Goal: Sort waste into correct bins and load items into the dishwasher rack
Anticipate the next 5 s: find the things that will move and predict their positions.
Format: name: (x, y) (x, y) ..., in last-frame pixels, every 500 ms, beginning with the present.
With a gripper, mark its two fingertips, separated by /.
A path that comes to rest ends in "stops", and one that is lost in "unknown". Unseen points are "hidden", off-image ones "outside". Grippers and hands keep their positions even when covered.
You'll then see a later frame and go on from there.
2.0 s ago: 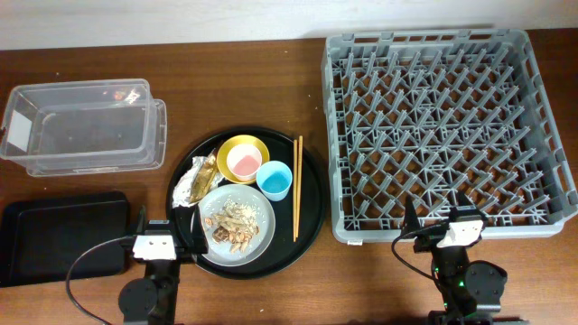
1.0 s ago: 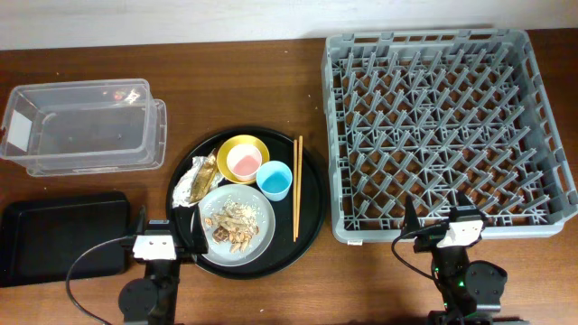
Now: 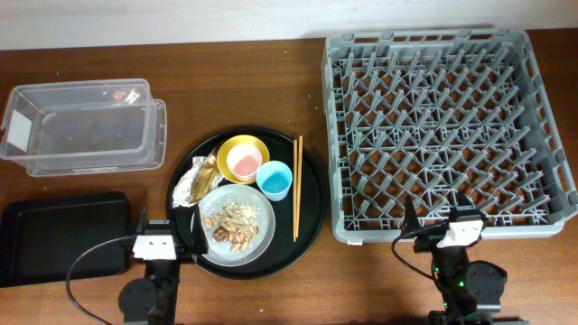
robot's left gripper: (144, 207)/(195, 206) (144, 207)/(195, 206) (144, 207)/(194, 206) (144, 207)/(195, 206) (188, 194)/(236, 223) (169, 186)/(219, 202) (148, 180)/(191, 165) (182, 187)/(203, 181) (189, 183)/(210, 178) (199, 182)/(209, 180) (205, 185)/(205, 185)

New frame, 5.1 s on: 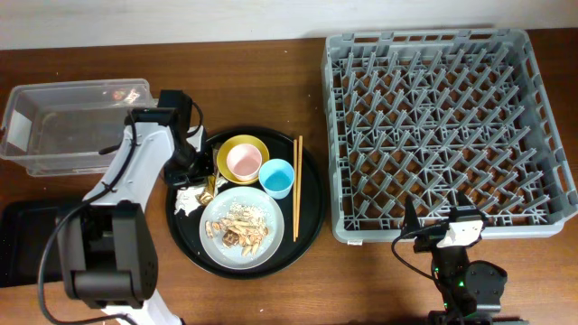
gold snack wrapper: (210, 175) (183, 154) (139, 133) (101, 114) hidden (115, 115) stops
crumpled white napkin: (191, 188) (172, 185) (135, 159) (104, 137) hidden (113, 141) stops
crumpled white napkin: (196, 191) (192, 186) (192, 186) (192, 186) (192, 186) (192, 186) (193, 186) (180, 176) (147, 153) (120, 135) (120, 135)
robot's left gripper: (207, 184)/(207, 184) (182, 166)/(182, 166) (125, 96)/(125, 96) (84, 111)/(91, 101) (168, 148)/(183, 138) (178, 171)/(198, 167) (192, 179)/(210, 177) (177, 115)/(177, 115) (73, 103)/(91, 89) (19, 185)/(56, 139) (26, 210)/(63, 162)

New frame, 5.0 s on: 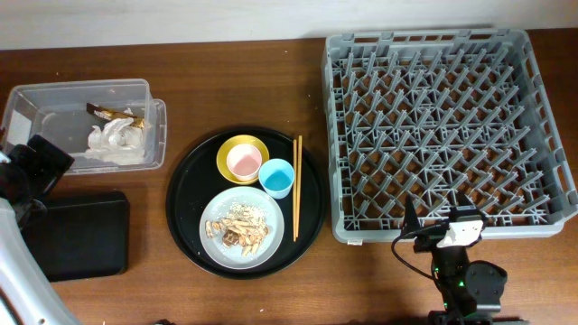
light blue cup: (276, 178) (276, 178) (276, 178) (276, 178) (276, 178) hidden hidden (390, 84) (384, 114) (394, 127) (404, 134)
wooden chopstick: (295, 190) (295, 190) (295, 190) (295, 190) (295, 190) (293, 191) (284, 193) stops
robot's right gripper: (409, 197)/(456, 192) (381, 237)/(382, 212) (388, 129)/(413, 133) (254, 174)/(291, 149) (252, 197)/(272, 179) (262, 192)/(265, 189) (286, 117)/(286, 117) (394, 75)/(394, 75) (397, 108)/(397, 109) (430, 125)/(430, 125) (410, 96)/(411, 96)

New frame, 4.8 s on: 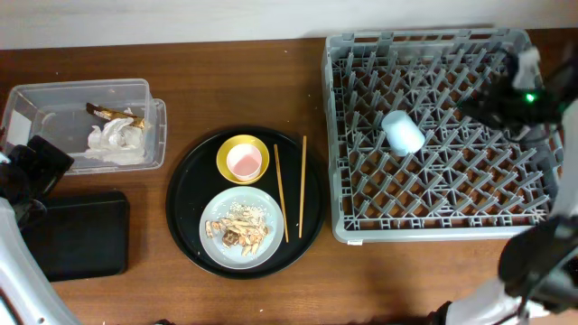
wooden chopstick: (303, 187) (303, 187) (303, 187) (303, 187) (303, 187) (300, 187) (302, 172) (366, 105) (370, 117) (367, 124) (367, 124)
robot's right gripper: (459, 108)/(460, 110) (399, 110)/(399, 110) (429, 106)/(436, 109) (315, 140)/(349, 140) (291, 165)/(311, 165) (295, 177)/(304, 176) (302, 178)/(303, 178) (377, 84)/(378, 84) (349, 94)/(382, 93) (282, 132)/(302, 127) (216, 153)/(234, 144)

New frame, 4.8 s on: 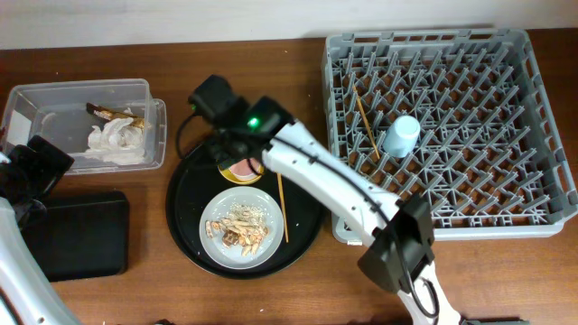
pink cup: (244, 161) hidden (368, 53) (378, 72) (382, 71) (384, 75) (397, 92) (400, 96) stops
yellow bowl: (243, 159) (243, 159) (243, 159) (243, 159) (243, 159) (243, 159) (243, 159) (243, 159) (242, 160) (241, 161) (305, 77)
robot's right gripper: (219, 151)/(239, 139) (227, 164)/(233, 162) (319, 52)/(319, 52) (383, 64)/(383, 65) (397, 59)/(397, 59) (400, 70)/(400, 70) (480, 74)/(483, 78) (293, 133)/(304, 130) (205, 165)/(223, 154) (220, 178)/(222, 177) (334, 36)/(334, 36)

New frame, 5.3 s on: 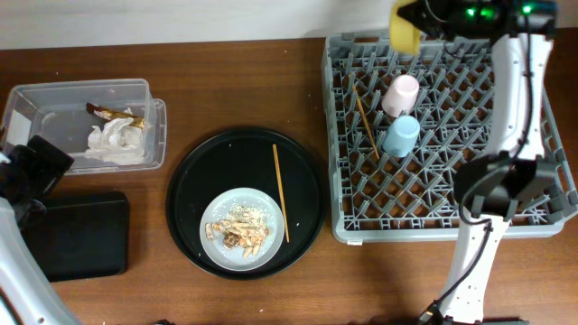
yellow bowl: (404, 25) (384, 39) (391, 49) (399, 59) (406, 65) stops
wooden chopstick: (281, 193) (281, 193) (281, 193) (281, 193) (281, 193) (281, 193) (282, 193) (321, 154) (375, 99) (370, 108) (365, 116)
robot's right gripper: (397, 11)/(397, 11) (385, 25)/(385, 25) (487, 35)/(491, 42) (384, 43)/(385, 43) (443, 51)/(445, 51) (286, 140)/(301, 136) (274, 175)/(283, 173) (287, 157)/(287, 157) (382, 70)/(382, 70) (369, 80)/(397, 80) (440, 107)/(504, 111)

